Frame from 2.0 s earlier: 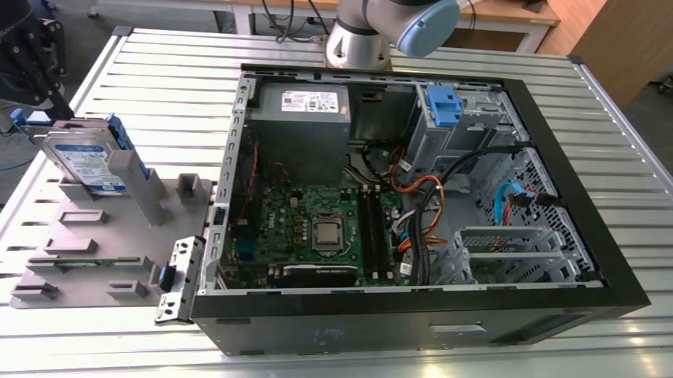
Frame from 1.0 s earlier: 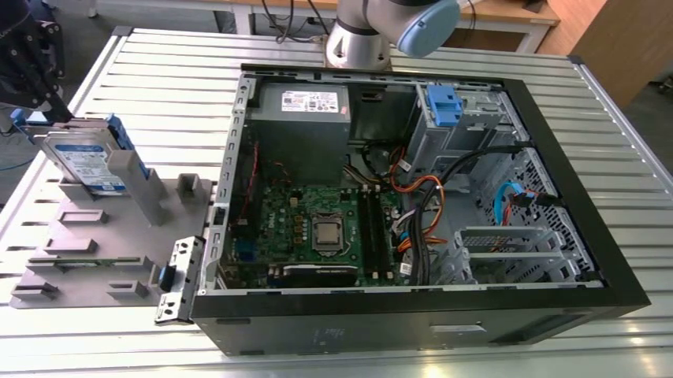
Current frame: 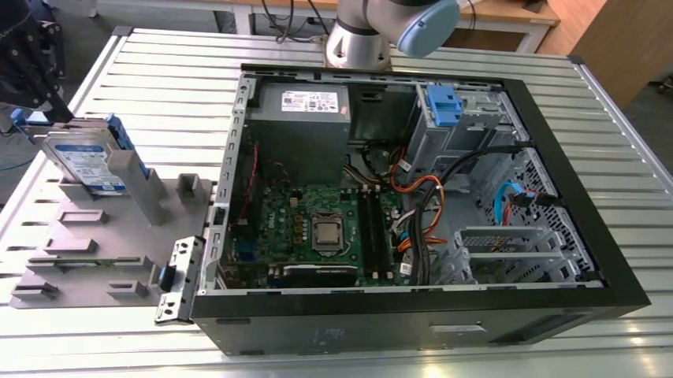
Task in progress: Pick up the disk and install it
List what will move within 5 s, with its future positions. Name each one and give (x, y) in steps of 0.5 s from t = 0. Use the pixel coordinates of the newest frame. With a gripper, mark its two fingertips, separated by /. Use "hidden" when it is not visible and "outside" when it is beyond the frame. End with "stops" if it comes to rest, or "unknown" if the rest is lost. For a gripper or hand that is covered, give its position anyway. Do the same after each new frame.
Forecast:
gripper: (63, 122)/(63, 122) (64, 121)/(63, 122) (65, 121)/(65, 122) (65, 121)/(65, 122) (68, 118)/(62, 126) (73, 112)/(57, 131) (75, 107)/(53, 134) (79, 111)/(57, 139) (82, 117)/(61, 144) (86, 124)/(66, 151) (88, 122)/(68, 149)

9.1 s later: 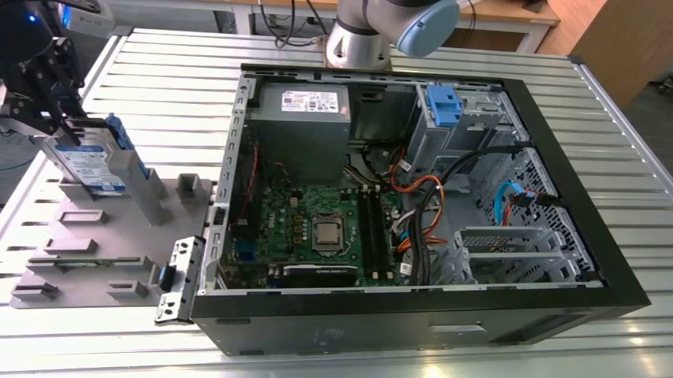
hard disk in blue caddy: (90, 158) (90, 158) (90, 158) (90, 158) (90, 158) (90, 158) (89, 155) (87, 153) (85, 150) (82, 146) (78, 140)
gripper: (83, 128)/(73, 146) (83, 128)/(72, 146) (83, 127)/(72, 146) (82, 130)/(73, 144) (82, 130)/(73, 143) (82, 129)/(73, 143) (81, 129)/(73, 143) (81, 129)/(72, 143) (77, 123)/(68, 137) (72, 115)/(63, 130) (66, 108)/(57, 122)

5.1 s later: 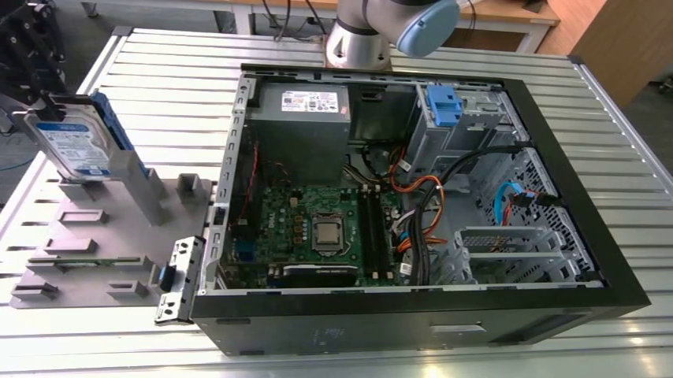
hard disk in blue caddy: (77, 139) (73, 134) (70, 129) (67, 124) (63, 117) (56, 108) (48, 94) (39, 79) (30, 62) (23, 48) (19, 40)
gripper: (65, 106)/(55, 120) (60, 98)/(50, 113) (59, 98)/(49, 112) (56, 93)/(45, 107) (49, 83)/(38, 97) (41, 71)/(29, 86) (29, 55)/(17, 70) (16, 37)/(2, 51) (1, 16)/outside outside outside

